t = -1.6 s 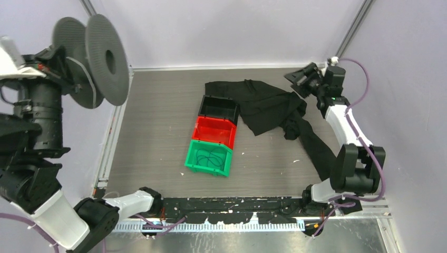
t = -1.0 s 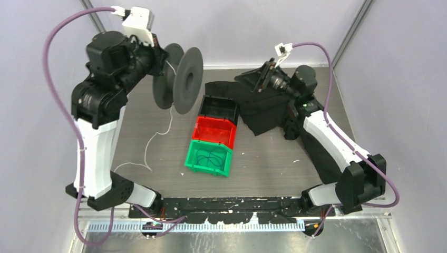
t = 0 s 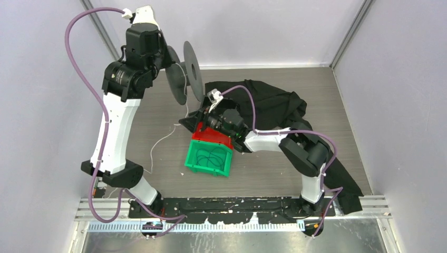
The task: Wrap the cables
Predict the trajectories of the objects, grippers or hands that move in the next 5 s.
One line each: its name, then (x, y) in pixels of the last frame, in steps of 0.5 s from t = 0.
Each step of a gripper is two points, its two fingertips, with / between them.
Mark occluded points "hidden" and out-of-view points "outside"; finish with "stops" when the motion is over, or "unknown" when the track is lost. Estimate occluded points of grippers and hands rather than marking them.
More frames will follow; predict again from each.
dark grey spool: (184, 73) (178, 74) (171, 75) (164, 87) (174, 81) (185, 70) (191, 67) (186, 71) (186, 62) (182, 51) (181, 52)
thin white cable: (171, 131) (177, 130) (184, 127) (196, 100) (211, 100) (210, 107) (205, 116) (200, 115) (200, 112) stops
robot's left gripper: (167, 52)/(168, 52) (163, 51)/(165, 51) (154, 53)/(155, 53) (156, 60)/(158, 60) (172, 67)/(173, 67) (172, 43)/(173, 43) (166, 51)/(167, 50) (160, 60)/(161, 59) (159, 51)/(160, 50) (150, 37)/(151, 37) (151, 38)/(152, 38)
robot's right gripper: (179, 120)/(188, 114) (180, 111)/(181, 111) (194, 112)/(194, 112) (215, 74)/(215, 74) (228, 73)/(228, 73) (219, 95)/(219, 95) (208, 102)/(208, 102) (194, 118)/(194, 118) (188, 118)/(195, 111) (196, 119)/(208, 110) (192, 113)/(205, 106)

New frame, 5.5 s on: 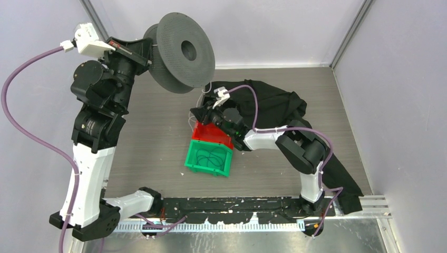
dark grey spool: (180, 52) (181, 52) (183, 51) (192, 78) (203, 110) (204, 106) (206, 96) (207, 86) (208, 79) (208, 77) (195, 70)
thin white cable: (198, 108) (201, 112) (205, 117) (225, 109) (248, 98) (242, 108) (234, 122) (227, 128) (227, 119) (223, 111) (218, 107)
robot's left gripper: (148, 39)/(149, 38) (146, 32)/(147, 32) (159, 34)/(160, 34) (190, 42)/(191, 42) (208, 85)/(209, 86) (207, 94)/(207, 95) (204, 74)/(205, 75) (196, 56)/(197, 56) (194, 50)/(195, 50) (194, 48)/(195, 49) (176, 40)/(177, 40)
robot's right gripper: (191, 110)/(193, 109) (199, 115)/(199, 115) (210, 134)/(210, 134) (231, 106)/(231, 106) (245, 83)/(245, 83) (247, 98)/(247, 98) (232, 109)/(239, 103) (228, 111)/(240, 104) (228, 120)/(238, 114) (223, 128)/(232, 120) (222, 129)/(222, 129)

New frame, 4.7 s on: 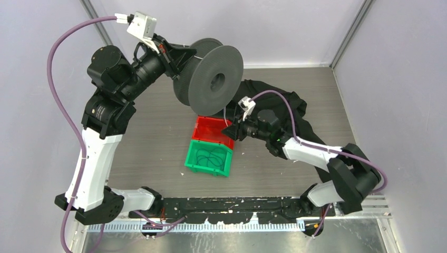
dark grey spool: (208, 77) (187, 65) (197, 77) (204, 98) (206, 121) (204, 122) (201, 106) (200, 91) (202, 84) (203, 83) (204, 81)
thin white cable: (224, 111) (214, 104) (210, 108) (213, 104) (223, 101) (221, 116) (214, 125) (213, 119) (213, 114) (215, 112) (217, 110)
robot's left gripper: (194, 47)/(194, 48) (167, 46)/(168, 46) (172, 54)/(174, 54) (200, 74)/(201, 74) (211, 102)/(212, 102) (204, 99)/(205, 100) (195, 78)/(196, 79) (185, 64)/(186, 64) (189, 57)/(190, 57) stops
robot's right gripper: (222, 131)/(224, 129) (219, 138)/(219, 138) (212, 144)/(212, 144) (221, 111)/(221, 111) (233, 93)/(233, 93) (231, 107)/(234, 103) (226, 120)/(234, 113) (226, 122)/(235, 118) (214, 125)/(220, 122) (207, 123)/(213, 122) (206, 119)/(207, 119)

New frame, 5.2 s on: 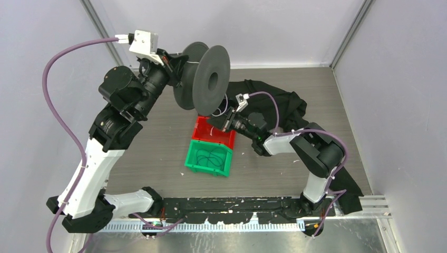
dark grey spool: (201, 78) (188, 65) (198, 81) (203, 104) (206, 115) (210, 116) (211, 109) (205, 108) (203, 116) (203, 118) (206, 114)
thin white cable: (218, 108) (202, 108) (209, 114) (217, 105) (217, 103) (214, 105) (213, 99) (212, 99) (209, 107) stops
robot's left gripper: (185, 53)/(186, 54) (171, 48)/(172, 48) (184, 57)/(185, 57) (204, 81)/(204, 81) (215, 101)/(215, 102) (213, 97)/(214, 98) (209, 83)/(210, 83) (203, 80)/(204, 81) (205, 91)/(206, 92) stops
robot's right gripper: (207, 120)/(207, 120) (205, 141)/(205, 141) (213, 139)/(213, 139) (227, 103)/(227, 103) (238, 96)/(238, 96) (236, 113)/(238, 111) (235, 113)/(240, 110) (253, 111)/(262, 106) (249, 112)/(257, 105) (241, 113)/(247, 107) (238, 122)/(243, 122)

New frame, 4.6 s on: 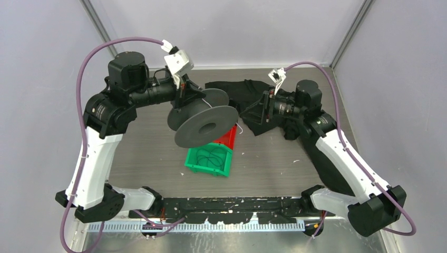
dark grey spool: (203, 118) (207, 113) (211, 107) (215, 101) (212, 95) (209, 94) (207, 103) (204, 118) (203, 127) stops
thin white cable: (210, 109) (211, 105) (213, 101) (214, 97) (211, 95) (209, 94) (207, 103) (206, 118) (205, 128) (205, 131) (204, 135)
robot's left gripper: (205, 92)/(206, 93) (206, 91)/(206, 92) (206, 89)/(207, 90) (206, 73)/(207, 73) (192, 78)/(193, 78) (195, 75)/(196, 75) (204, 82)/(205, 83) (212, 93)/(213, 94) (215, 104)/(215, 105) (215, 109)/(216, 110) (216, 116)/(216, 117)
robot's right gripper: (241, 114)/(246, 110) (238, 124)/(243, 125) (237, 128)/(238, 128) (227, 136)/(227, 136) (218, 135)/(218, 135) (206, 125)/(206, 125) (207, 127)/(207, 127) (206, 127)/(206, 127) (210, 129)/(210, 129) (217, 125)/(217, 125) (221, 124)/(221, 124)

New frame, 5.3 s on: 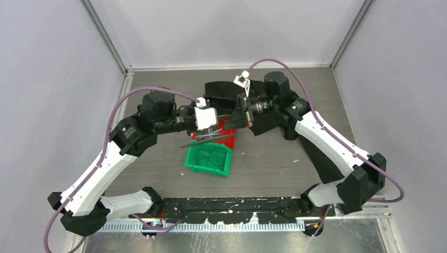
dark grey spool: (206, 131) (212, 133) (211, 135) (209, 132) (206, 129) (194, 114) (182, 98) (179, 94) (189, 97) (196, 96) (200, 96)
thin white cable: (208, 133) (215, 129) (215, 128) (212, 126) (208, 123) (193, 108) (178, 93) (174, 88) (181, 91) hidden hidden
robot's left gripper: (216, 117)/(216, 118) (214, 115)/(215, 116) (214, 116)/(215, 117) (214, 115)/(214, 117) (208, 110)/(208, 111) (207, 89)/(208, 89) (172, 63)/(173, 62) (158, 75)/(159, 74) (173, 79)/(174, 79) (180, 79)/(180, 78) (181, 79)/(182, 78)
robot's right gripper: (224, 127)/(224, 127) (224, 123)/(224, 123) (225, 123)/(225, 122) (226, 125)/(226, 122) (241, 113)/(249, 103) (263, 111)/(282, 110) (236, 132)/(247, 126) (237, 130)/(245, 129) (237, 133)/(244, 131) (223, 122)/(231, 115) (219, 116)/(227, 109)

